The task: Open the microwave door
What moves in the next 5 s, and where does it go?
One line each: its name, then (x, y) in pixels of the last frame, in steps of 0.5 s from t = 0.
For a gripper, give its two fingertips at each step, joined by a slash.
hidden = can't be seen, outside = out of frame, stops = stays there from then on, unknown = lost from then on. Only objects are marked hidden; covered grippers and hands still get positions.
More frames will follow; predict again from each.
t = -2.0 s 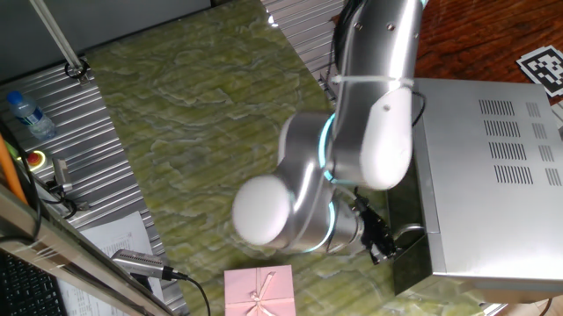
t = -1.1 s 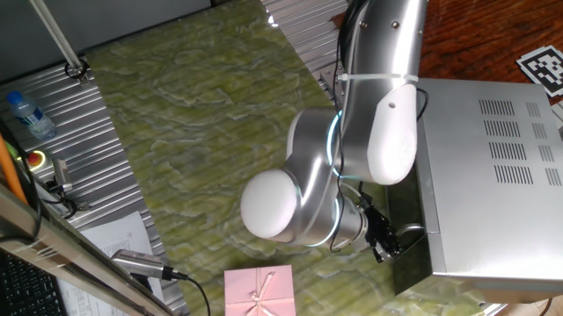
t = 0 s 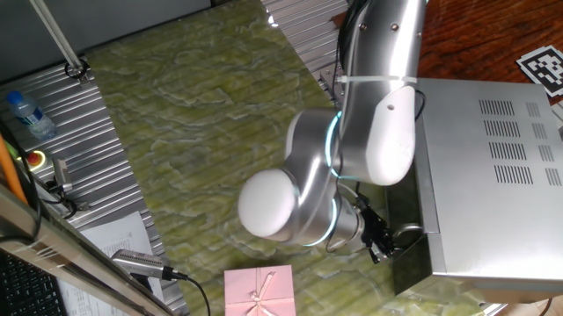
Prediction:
silver microwave door: (408, 174) (398, 173) (386, 170) (383, 169) (379, 167) (376, 165) (376, 165) (377, 166) stops
gripper: (393, 239)/(390, 234) (378, 234)/(375, 229) (359, 224)/(357, 220) (349, 221)/(347, 217) (340, 208)/(335, 198) (341, 210)/(325, 184) (341, 209)/(325, 179) (337, 205)/(328, 183) (337, 205)/(327, 183) (341, 206)/(332, 182) (346, 203)/(336, 178)

